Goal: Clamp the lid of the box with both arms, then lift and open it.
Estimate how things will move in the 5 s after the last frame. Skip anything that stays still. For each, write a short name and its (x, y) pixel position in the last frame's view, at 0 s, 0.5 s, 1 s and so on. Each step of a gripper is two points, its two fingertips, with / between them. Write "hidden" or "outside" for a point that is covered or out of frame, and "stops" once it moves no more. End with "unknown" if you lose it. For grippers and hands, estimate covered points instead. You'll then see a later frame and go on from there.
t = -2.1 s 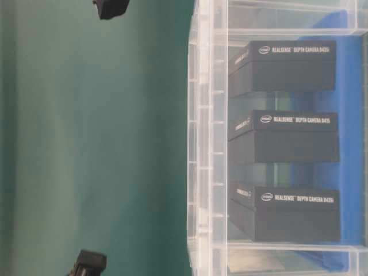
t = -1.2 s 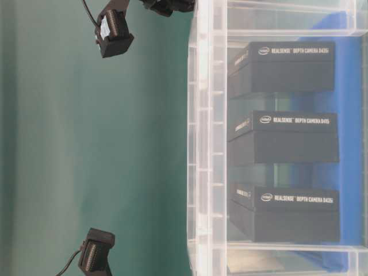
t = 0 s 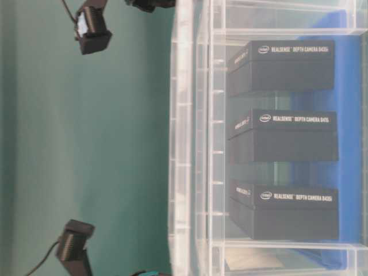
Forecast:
clear plastic box lid: (182, 139) (159, 140) (150, 139) (142, 138) (146, 138) (187, 138) (288, 140) (342, 142) (362, 143) hidden hidden

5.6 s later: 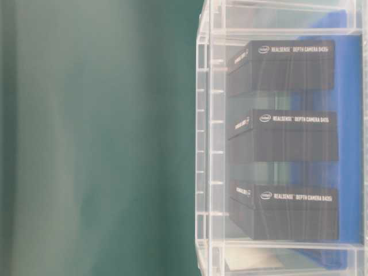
left gripper: outside outside outside (93, 265)/(101, 269) (110, 266)/(117, 270) (106, 270)/(112, 273) outside outside outside outside outside
right gripper: outside outside outside (132, 27)/(138, 24) (147, 28)/(153, 24) stops

